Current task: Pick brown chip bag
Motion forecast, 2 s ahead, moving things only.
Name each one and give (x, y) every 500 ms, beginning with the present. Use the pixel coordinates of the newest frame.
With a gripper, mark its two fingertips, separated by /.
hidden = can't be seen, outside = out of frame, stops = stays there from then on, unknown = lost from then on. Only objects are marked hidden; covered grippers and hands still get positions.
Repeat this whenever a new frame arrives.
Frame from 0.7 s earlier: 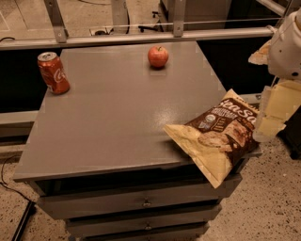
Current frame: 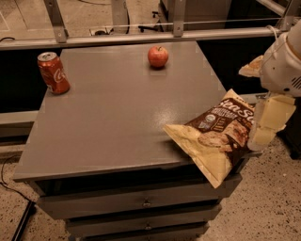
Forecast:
robot gripper: (239, 72)/(253, 148) (229, 89)/(252, 159) (223, 102)/(247, 165) (219, 111)/(238, 162) (220, 114)/(233, 147)

